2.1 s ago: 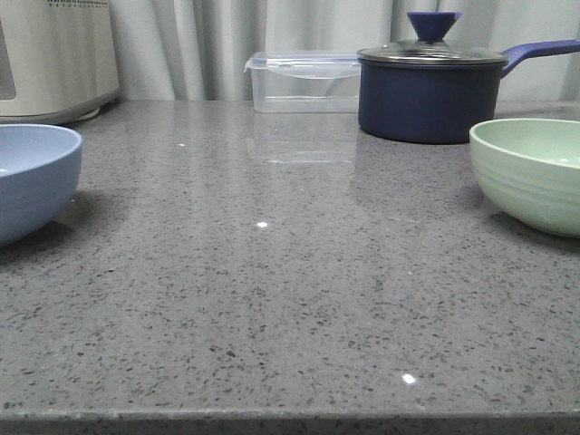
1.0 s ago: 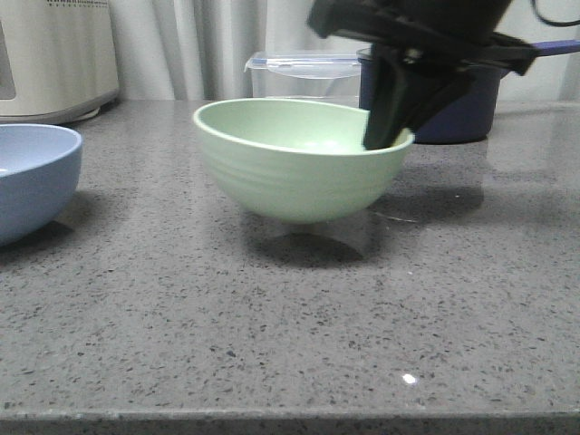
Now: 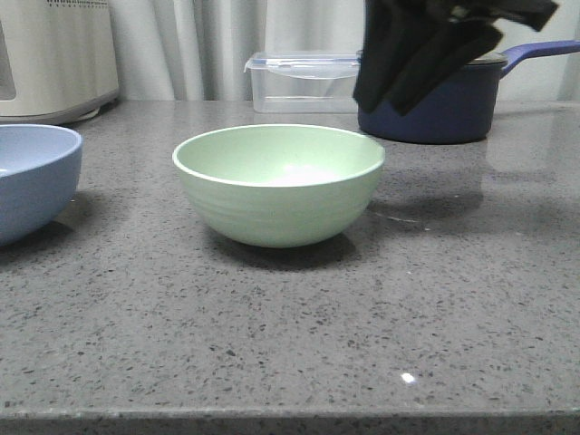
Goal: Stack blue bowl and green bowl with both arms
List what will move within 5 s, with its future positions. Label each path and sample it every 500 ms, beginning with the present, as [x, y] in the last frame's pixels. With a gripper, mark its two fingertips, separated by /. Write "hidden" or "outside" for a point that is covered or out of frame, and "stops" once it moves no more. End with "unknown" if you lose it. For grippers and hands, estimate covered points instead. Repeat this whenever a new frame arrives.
blue bowl: [20, 184] [20, 184] [20, 184] [20, 184] [20, 184] [20, 184] [21, 179] [38, 148] [127, 58] [231, 95] [250, 125]
left gripper: outside outside outside outside outside outside outside outside [69, 41]/[38, 48] [177, 77]/[144, 82] [202, 100]/[168, 104]
right gripper: [364, 110]/[400, 113] [368, 150]/[394, 158] [372, 191]/[389, 203] [374, 216]/[386, 229] stops

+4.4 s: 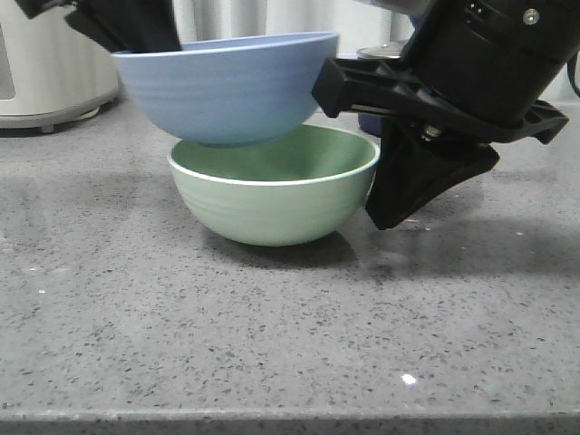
blue bowl: [227, 89] [246, 119] [266, 150] [270, 156] stops
left gripper: [172, 73]/[140, 78] [197, 96]/[163, 99] [222, 119]/[187, 121] outside outside outside outside outside outside outside outside

